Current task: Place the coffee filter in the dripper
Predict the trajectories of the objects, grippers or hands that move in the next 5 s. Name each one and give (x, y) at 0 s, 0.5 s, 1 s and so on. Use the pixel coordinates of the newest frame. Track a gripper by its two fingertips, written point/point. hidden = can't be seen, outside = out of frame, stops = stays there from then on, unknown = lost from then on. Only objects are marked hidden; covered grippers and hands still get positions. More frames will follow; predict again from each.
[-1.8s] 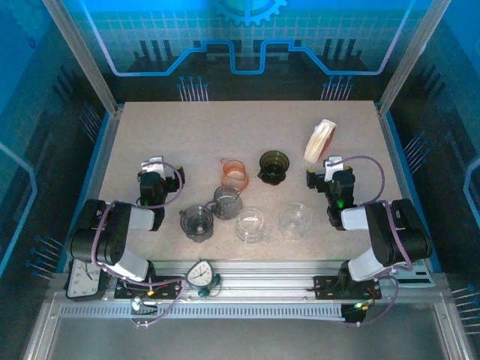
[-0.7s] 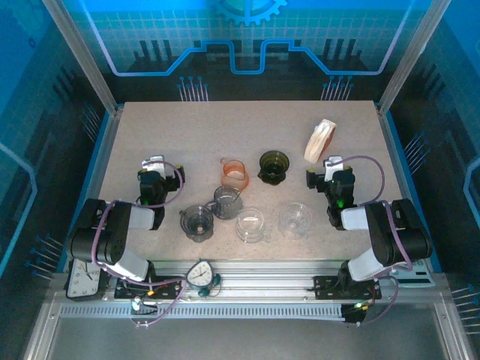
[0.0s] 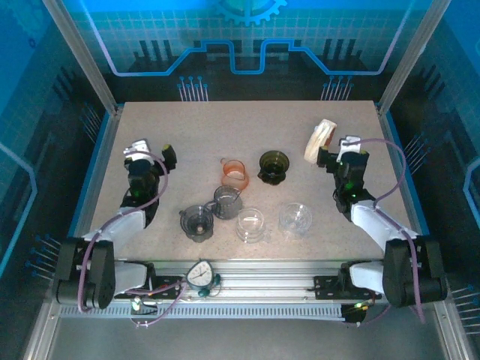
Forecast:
clear glass dripper: (295, 220) (295, 220) (295, 220) (295, 220) (290, 217) (280, 196) (261, 205) (250, 210) stops
robot's left gripper: (139, 155)/(165, 147) (143, 156)/(156, 138) (186, 184)/(203, 174) (189, 202)/(209, 193) (190, 203)/(210, 193) (189, 200)/(210, 190) (185, 200)/(207, 190) (185, 200)/(206, 190) (185, 200)/(206, 190) (185, 199)/(206, 190) (189, 200)/(210, 191)
robot's right gripper: (327, 148)/(355, 151) (319, 159)/(343, 170) (302, 194)/(323, 196) (301, 212)/(312, 213) (303, 212)/(304, 212) (294, 189)/(295, 189) (263, 203)/(263, 203) (261, 201)/(262, 201) (263, 204)/(264, 204) (258, 204)/(273, 201) (296, 172)/(311, 174)

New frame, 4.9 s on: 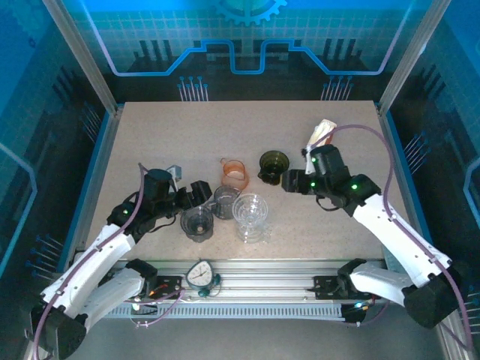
orange pack of coffee filters: (320, 141) (320, 141) (320, 141) (320, 141) (320, 141) (320, 141) (318, 141) (314, 143) (307, 144) (309, 146) (311, 147)
white paper coffee filter: (318, 140) (318, 140) (318, 140) (318, 140) (318, 140) (318, 140) (317, 141) (314, 143) (307, 144) stops
robot's right gripper: (284, 180)/(301, 180) (320, 153)/(329, 156) (324, 135)/(334, 139) (324, 121)/(332, 125) (331, 124)/(336, 127) (331, 126)/(335, 129) (331, 128)/(333, 130) (326, 129)/(327, 129) (317, 127)/(318, 127) (311, 130)/(316, 130) (312, 126)/(322, 126)

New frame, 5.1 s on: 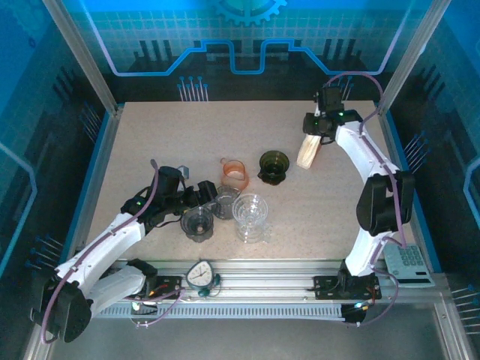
robot's right gripper: (308, 126)/(317, 127) (292, 136)/(302, 139) (280, 131)/(290, 133) (285, 136)/(296, 139) (289, 147)/(300, 149) (296, 147)/(307, 148) (307, 137)/(312, 137) (309, 137)/(315, 137) (312, 139)/(313, 139) (314, 136)/(314, 136) (316, 131)/(316, 131)

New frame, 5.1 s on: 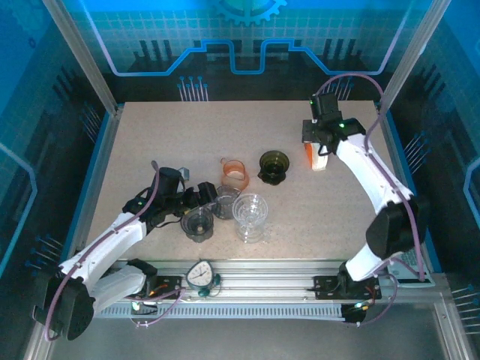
white paper coffee filter: (316, 143) (295, 160) (274, 186) (257, 205) (253, 208) stops
robot's left gripper: (195, 203)/(215, 193) (194, 198)/(214, 188) (196, 201)/(216, 191) (200, 201)/(218, 193) (201, 202)/(219, 193) (204, 200)/(221, 191) (207, 200)/(223, 192) (221, 204)/(232, 201) (224, 205)/(234, 202) stops
robot's right gripper: (314, 130)/(315, 130) (296, 160)/(297, 160) (272, 199)/(272, 199) (253, 200)/(253, 200) (246, 206)/(246, 206) (242, 211)/(243, 209) (241, 212)/(254, 198) (263, 203)/(271, 197) (262, 202)/(262, 202) (259, 198)/(267, 191) (264, 200)/(271, 196)

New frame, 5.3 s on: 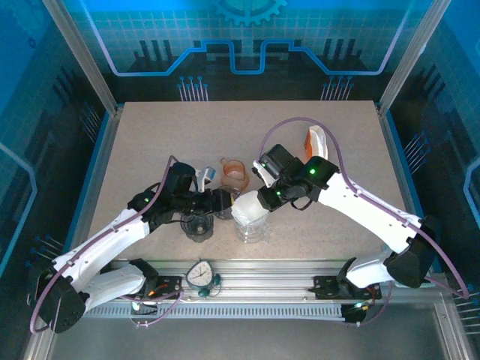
robot's right gripper: (263, 201)/(267, 199) (263, 202)/(266, 201) (252, 207)/(268, 196) (252, 211)/(267, 199) (253, 215)/(268, 203) stops

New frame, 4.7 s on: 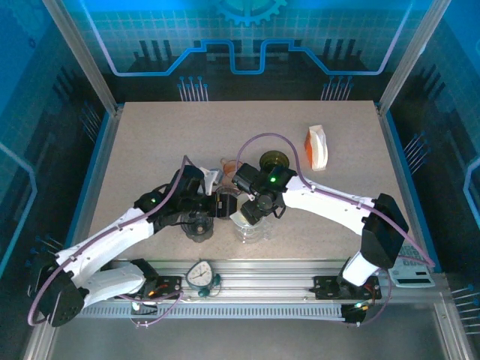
grey glass pitcher: (227, 202) (227, 202) (227, 202) (227, 202) (227, 202) (227, 202) (227, 202) (226, 202) (225, 200) (224, 198) (221, 192)
robot's left gripper: (226, 204)/(238, 205) (230, 205)/(237, 206) (232, 206)/(236, 206) (232, 206)/(236, 206) (232, 206)/(236, 206) (228, 205)/(239, 206) (212, 189)/(226, 187) (207, 189)/(219, 186) (210, 194)/(217, 194) (212, 194)/(213, 194) (206, 188)/(207, 188)
robot's right gripper: (252, 215)/(268, 204) (252, 215)/(267, 204) (252, 215)/(268, 204) (252, 216)/(268, 204) (256, 202)/(274, 190) (266, 197)/(286, 187) (277, 195)/(298, 186) (289, 203)/(310, 196) (291, 209)/(312, 202) (293, 226)/(312, 220) (279, 243)/(295, 238)

